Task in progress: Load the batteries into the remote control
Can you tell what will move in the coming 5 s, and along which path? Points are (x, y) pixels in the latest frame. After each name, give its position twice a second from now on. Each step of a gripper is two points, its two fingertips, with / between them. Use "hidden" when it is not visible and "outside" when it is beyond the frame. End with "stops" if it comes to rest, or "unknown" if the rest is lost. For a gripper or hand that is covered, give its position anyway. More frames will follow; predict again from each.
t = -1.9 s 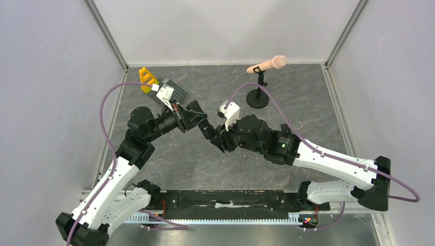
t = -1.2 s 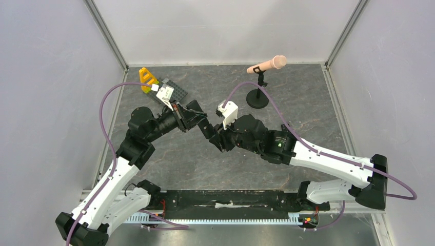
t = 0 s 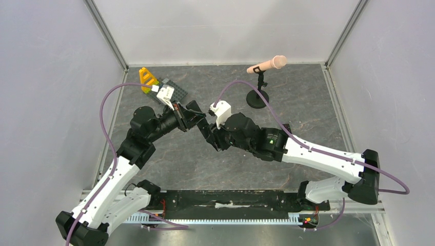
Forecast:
robot's right gripper: (208, 138)/(214, 133) (208, 138)/(214, 133) (207, 138)/(212, 133) (207, 137)/(212, 133) (208, 137)/(211, 135) (209, 138)/(215, 134) (211, 127)/(224, 122) (215, 126)/(232, 121) (216, 128)/(233, 126) (212, 128)/(221, 128) (209, 129)/(214, 131)

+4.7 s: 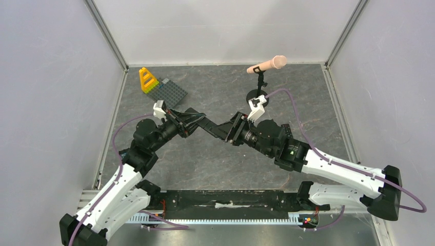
black remote control: (205, 123) (205, 122) (204, 122) (204, 126) (205, 131) (206, 138) (220, 136) (239, 131) (256, 130) (266, 138) (271, 141)
robot's left gripper: (205, 115)/(205, 114) (205, 114)/(205, 114) (205, 114)/(204, 113) (203, 114)/(203, 114) (210, 123)/(210, 122) (212, 133)/(212, 133) (213, 134)/(213, 135) (200, 126)/(207, 125) (186, 136)/(197, 133) (187, 137)/(197, 133) (187, 140)/(198, 136)
robot's right gripper: (211, 128)/(217, 130) (209, 129)/(211, 131) (206, 128)/(207, 129) (206, 127)/(212, 132) (208, 142)/(216, 140) (209, 151)/(212, 145) (208, 150)/(208, 150) (224, 138)/(224, 138) (271, 137)/(272, 137) (279, 144)/(281, 143) (275, 147)/(278, 145)

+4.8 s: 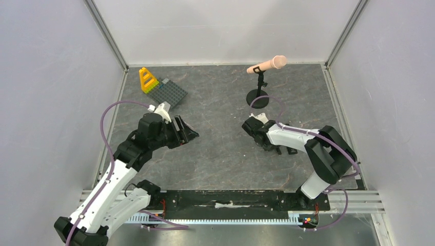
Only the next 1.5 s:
robot's left gripper: (187, 138)/(198, 134) (183, 140)/(195, 135) (169, 140)/(181, 136) (151, 145)/(164, 140)
robot's right gripper: (277, 146)/(278, 145) (265, 148)/(275, 144) (272, 132)/(288, 129) (336, 122)/(362, 131)

